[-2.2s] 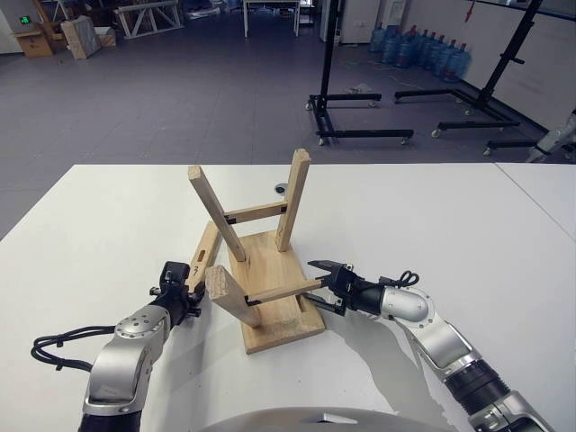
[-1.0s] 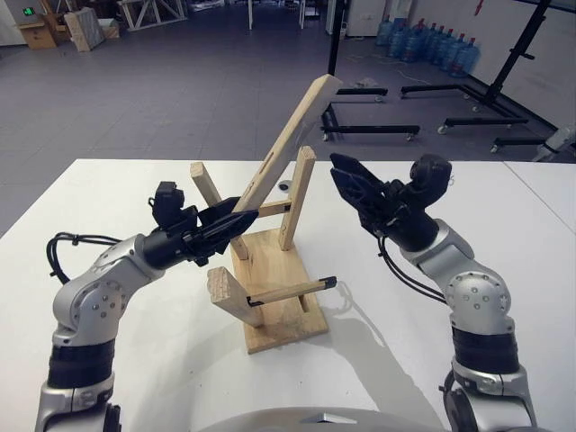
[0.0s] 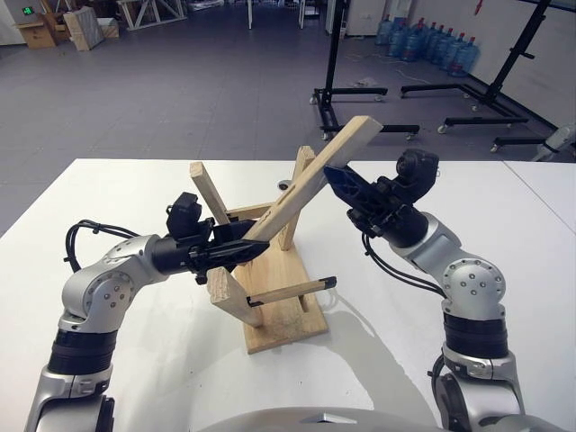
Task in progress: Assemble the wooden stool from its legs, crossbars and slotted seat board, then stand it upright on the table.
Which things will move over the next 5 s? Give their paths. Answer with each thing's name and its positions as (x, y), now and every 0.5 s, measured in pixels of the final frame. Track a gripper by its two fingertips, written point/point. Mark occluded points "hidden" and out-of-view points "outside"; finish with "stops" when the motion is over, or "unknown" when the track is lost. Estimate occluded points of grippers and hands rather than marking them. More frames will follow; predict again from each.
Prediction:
wooden stool leg: (308, 185) (310, 190) (316, 201) (336, 236) (347, 264) (344, 278) (343, 283) (335, 282) (334, 280) (331, 279) (324, 279)
wooden stool with slotted seat: (269, 260) (269, 260) (269, 260) (269, 260) (268, 262) (264, 264) (261, 264) (253, 260) (253, 261) (251, 260) (246, 259)
left gripper: (256, 220)/(270, 244) (257, 225)/(271, 249) (252, 227)/(265, 251) (223, 217)/(233, 239) (200, 207)/(210, 225) (189, 200)/(202, 213) (190, 186)/(200, 200) (198, 184)/(206, 198) (209, 191)/(220, 208) (213, 193)/(225, 212) (215, 193)/(228, 212)
right gripper: (328, 161)/(323, 167) (319, 158)/(320, 166) (315, 162)/(321, 174) (333, 201)/(335, 219) (340, 233)/(342, 259) (333, 252)/(337, 283) (331, 256)/(335, 288) (326, 257)/(331, 288) (325, 255)/(328, 285) (322, 256)/(325, 285) (314, 259)/(316, 288)

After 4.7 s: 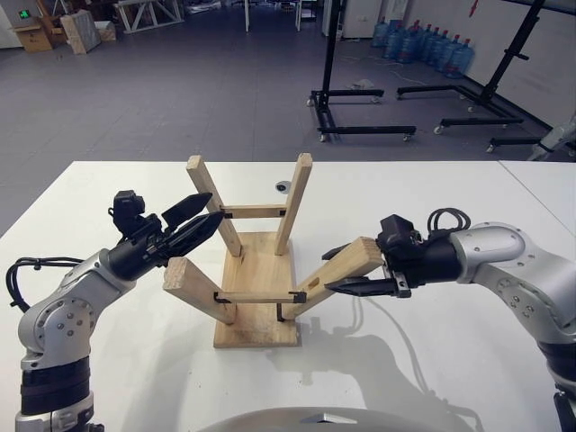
wooden stool leg: (330, 279) (319, 280) (312, 278) (312, 277) (315, 276) (314, 274) (312, 272) (321, 269) (325, 266) (315, 263) (303, 258)
wooden stool with slotted seat: (250, 260) (243, 258) (238, 255) (235, 254) (240, 252) (243, 249) (246, 246) (253, 249) (260, 251) (258, 249) (251, 245)
left gripper: (212, 193)/(225, 212) (217, 193)/(230, 212) (215, 190)/(229, 208) (173, 156)/(187, 176) (196, 200)/(210, 221) (207, 215)/(223, 233) (215, 222)/(234, 238) (224, 233)/(248, 245) (229, 238)/(258, 249) (225, 236)/(256, 246) (217, 233)/(249, 241)
right gripper: (321, 257)/(324, 285) (309, 260)/(311, 289) (303, 259)/(305, 288) (305, 258)/(306, 287) (308, 258)/(309, 286) (307, 255)/(307, 284) (304, 252)/(303, 281) (312, 248)/(312, 276) (313, 245)/(316, 271) (301, 243)/(305, 269) (290, 240)/(294, 264)

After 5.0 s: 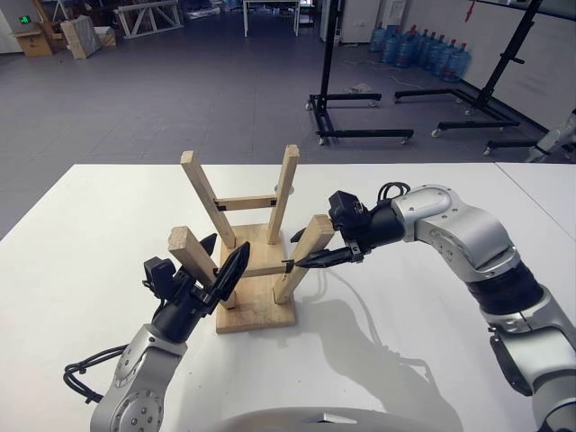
wooden stool leg: (303, 258) (294, 254) (317, 256) (331, 247) (334, 246) (325, 242) (326, 242) (328, 242) stops
wooden stool with slotted seat: (251, 245) (247, 237) (270, 233) (280, 231) (281, 230) (275, 227) (275, 227) (278, 226) stops
left gripper: (217, 233)/(249, 241) (217, 221)/(245, 230) (243, 218)/(267, 231) (256, 219)/(278, 236) (254, 212)/(275, 230) (254, 217)/(275, 235) (193, 102)/(212, 133) (242, 126)/(268, 158) (271, 139)/(304, 170) (225, 127)/(260, 151) (196, 188)/(226, 210)
right gripper: (290, 240)/(294, 264) (282, 234)/(278, 257) (289, 245)/(288, 268) (321, 213)/(317, 236) (347, 131)/(345, 165) (321, 135)/(316, 162) (372, 91)/(365, 113) (339, 146)/(332, 169) (323, 180)/(317, 203) (363, 146)/(360, 169) (358, 196)/(356, 219)

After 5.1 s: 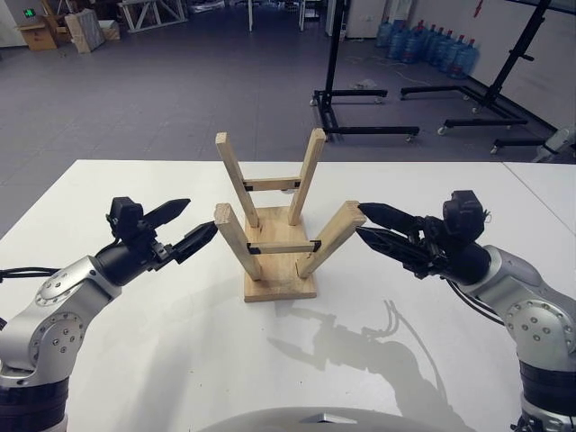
wooden stool leg: (330, 239) (338, 239) (336, 242) (334, 245) (328, 247) (317, 248) (307, 249) (299, 247) (293, 242) (293, 242) (261, 250)
wooden stool with slotted seat: (280, 224) (284, 225) (283, 226) (283, 228) (282, 228) (279, 227) (276, 226) (274, 223) (273, 219) (271, 219) (266, 226)
left gripper: (191, 200)/(220, 221) (204, 201)/(233, 224) (200, 213)/(231, 234) (195, 225)/(230, 244) (199, 235)/(234, 255) (215, 242)/(246, 267) (231, 249)/(258, 280) (236, 249)/(261, 280) (225, 236)/(250, 263) (226, 238)/(254, 264) (205, 237)/(231, 265)
right gripper: (357, 206)/(356, 229) (391, 198)/(385, 218) (387, 218)/(384, 239) (384, 239)/(384, 259) (376, 248)/(376, 268) (361, 239)/(357, 257) (347, 230)/(337, 247) (338, 217)/(325, 231) (337, 198)/(324, 208) (330, 198)/(316, 211) (326, 217)/(314, 237)

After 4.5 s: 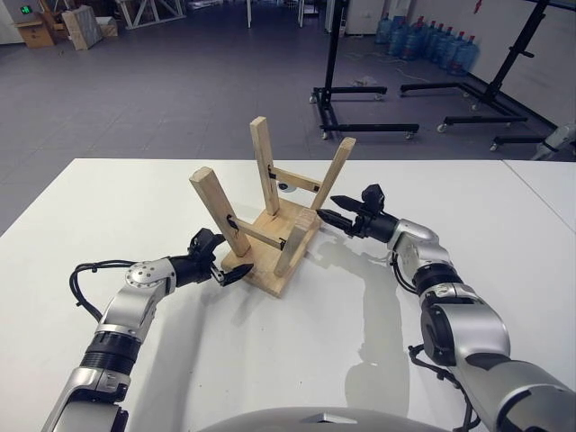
wooden stool leg: (293, 242) (261, 250) (229, 258) (197, 266) (191, 260) (202, 257) (229, 242) (241, 229) stops
wooden stool with slotted seat: (271, 219) (266, 226) (262, 233) (257, 239) (255, 239) (269, 258) (288, 270) (295, 266) (298, 264) stops
left gripper: (226, 238)/(254, 264) (205, 237)/(231, 265) (185, 236)/(208, 267) (165, 236)/(185, 269) (176, 237)/(196, 272) (170, 235)/(196, 264) (170, 238)/(200, 262) (181, 240)/(207, 269) (197, 236)/(214, 277) (211, 243)/(221, 293) (224, 265)/(229, 319)
right gripper: (330, 198)/(316, 211) (326, 217)/(314, 237) (321, 236)/(312, 263) (317, 256)/(310, 289) (311, 259)/(304, 280) (330, 273)/(327, 285) (348, 275)/(347, 281) (353, 265)/(350, 270) (357, 252)/(353, 261) (371, 245)/(365, 259) (399, 249)/(392, 266)

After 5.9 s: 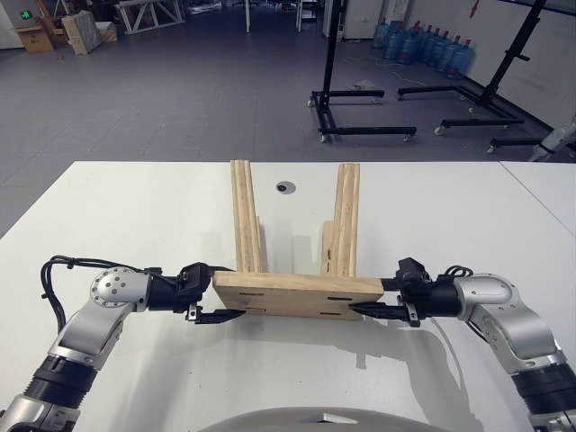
wooden stool leg: (242, 223) (242, 230) (265, 274) (257, 288) (245, 323) (240, 315) (233, 311) (227, 306) (232, 285) (241, 255) (251, 225)
wooden stool with slotted seat: (297, 259) (300, 265) (337, 297) (337, 277) (321, 284) (313, 276) (306, 274) (298, 269) (294, 247) (293, 215) (292, 184)
left gripper: (237, 272)/(247, 311) (244, 283)/(255, 296) (256, 301)/(270, 288) (256, 246)/(267, 226) (236, 243)/(242, 221) (225, 239)/(228, 217) (197, 268)/(210, 270) (193, 287)/(211, 311) (208, 270)/(227, 298) (222, 240)/(247, 265) (237, 211)/(266, 232)
right gripper: (358, 283)/(347, 306) (374, 283)/(367, 300) (443, 301)/(445, 290) (432, 268)/(434, 251) (408, 258)/(413, 237) (412, 256)/(431, 240) (390, 312)/(401, 329) (360, 315)/(355, 345) (353, 286)/(339, 312) (356, 252)/(342, 273) (359, 218)/(345, 234)

